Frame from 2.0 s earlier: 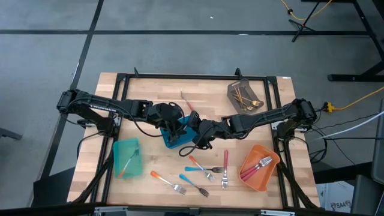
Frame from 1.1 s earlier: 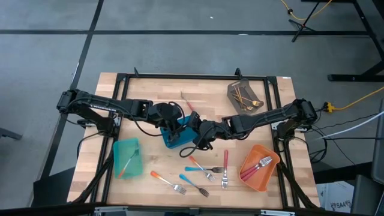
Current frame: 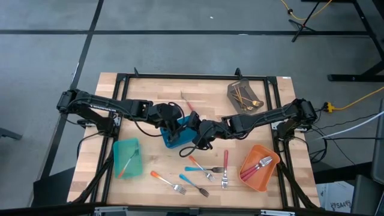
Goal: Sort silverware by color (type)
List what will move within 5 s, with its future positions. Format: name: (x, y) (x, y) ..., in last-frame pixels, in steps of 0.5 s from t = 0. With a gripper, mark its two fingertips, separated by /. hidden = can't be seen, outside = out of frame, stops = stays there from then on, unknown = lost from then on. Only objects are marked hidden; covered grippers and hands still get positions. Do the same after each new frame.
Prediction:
robot's left gripper: (185, 129)/(185, 129) (170, 126)/(170, 126) (140, 151)/(140, 151) (123, 164)/(123, 164) (124, 163)/(124, 163) (126, 162)/(126, 162) (128, 160)/(128, 160) (129, 160)/(129, 160) (128, 159)/(130, 161) (128, 162)/(130, 163) (155, 168)/(156, 169)
robot's right gripper: (188, 126)/(185, 123) (194, 121)/(191, 117) (196, 118)/(193, 113) (195, 118)/(193, 112) (195, 120)/(193, 115) (195, 120)/(193, 115) (195, 120)/(193, 115) (196, 120)/(193, 115) (196, 120)/(193, 115) (196, 118)/(194, 113) (201, 115)/(199, 109)

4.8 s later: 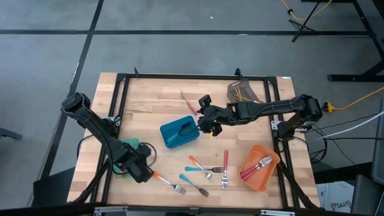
robot's left gripper: (142, 166)/(143, 167) (169, 165)/(169, 167) (169, 175)/(169, 177) (169, 175)/(169, 177) (169, 181)/(169, 183) stops

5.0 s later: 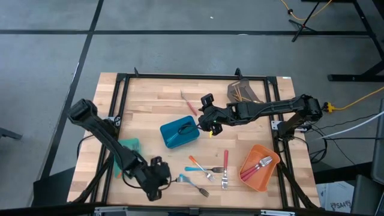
orange-handled fork: (164, 180) (154, 168) (137, 170) (131, 167) (124, 165) (123, 165) (124, 165) (125, 164) (125, 163) hidden (125, 163)
robot's left gripper: (169, 183)/(169, 183) (155, 172)/(155, 172) (138, 170)/(139, 171) (131, 166)/(132, 166) (122, 163)/(122, 163) (121, 163)/(121, 163) (123, 163)/(123, 163) (122, 163)/(124, 164) (122, 162)/(126, 163) (133, 161)/(137, 163) (150, 134)/(153, 137)
robot's right gripper: (201, 115)/(200, 110) (201, 115)/(199, 110) (201, 115)/(199, 110) (201, 115)/(199, 110) (201, 115)/(199, 110) (201, 115)/(199, 110) (201, 115)/(199, 110) (201, 115)/(199, 110) (201, 115)/(199, 110) (200, 109)/(199, 103) (199, 102)/(199, 96)

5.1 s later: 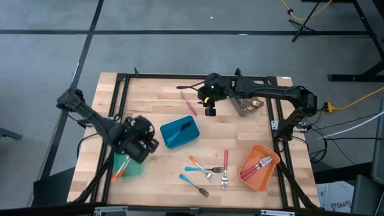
robot's left gripper: (151, 129)/(154, 132) (151, 106)/(153, 109) (148, 97)/(151, 99) stops
robot's right gripper: (198, 103)/(198, 97) (188, 100)/(189, 95) (187, 98)/(190, 94) (186, 102)/(188, 98) (186, 103)/(188, 99) (186, 103)/(188, 99) stops

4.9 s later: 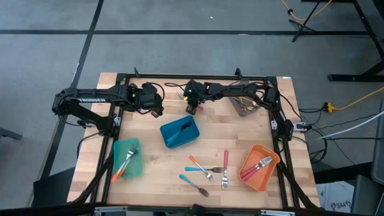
pink-handled fork: (190, 101) (190, 101) (190, 101) (191, 101) (191, 100) (194, 94) (208, 89) (216, 87) (209, 91) (204, 99) (196, 107)
robot's left gripper: (151, 97)/(154, 99) (151, 97)/(154, 99) (151, 97)/(154, 99) (151, 97)/(154, 99) (155, 96)/(158, 98) (163, 93)/(165, 96) (165, 92)/(168, 95) (171, 94)/(174, 97) (187, 108)/(189, 111) (188, 111)/(189, 114) (191, 119)/(191, 126)
robot's right gripper: (189, 102)/(190, 99) (191, 104)/(192, 101) (193, 105)/(194, 102) (194, 104)/(195, 103) (197, 104)/(197, 104) (199, 95)/(199, 95) (219, 86)/(219, 86) (223, 93)/(223, 93) (211, 95)/(211, 95) (203, 105)/(203, 105) (195, 117)/(195, 117)

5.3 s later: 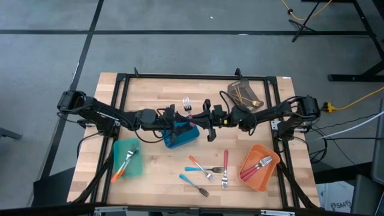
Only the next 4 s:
pink-handled fork: (190, 112) (188, 111) (189, 109) (192, 107) (192, 106) (192, 105) (193, 104) (195, 104) (215, 112)
robot's left gripper: (192, 120)/(193, 127) (193, 118)/(193, 126) (193, 117)/(193, 123) (191, 111)/(192, 117) (192, 108)/(193, 115) (193, 109)/(193, 113) (193, 110)/(193, 111) (194, 111)/(194, 112) (205, 116)/(205, 117)
robot's right gripper: (189, 119)/(189, 118) (188, 118)/(188, 118) (188, 114)/(188, 114) (189, 110)/(189, 110) (189, 108)/(189, 108) (189, 108)/(189, 108) (189, 108)/(189, 107) (189, 115)/(189, 106) (220, 114)/(221, 106)

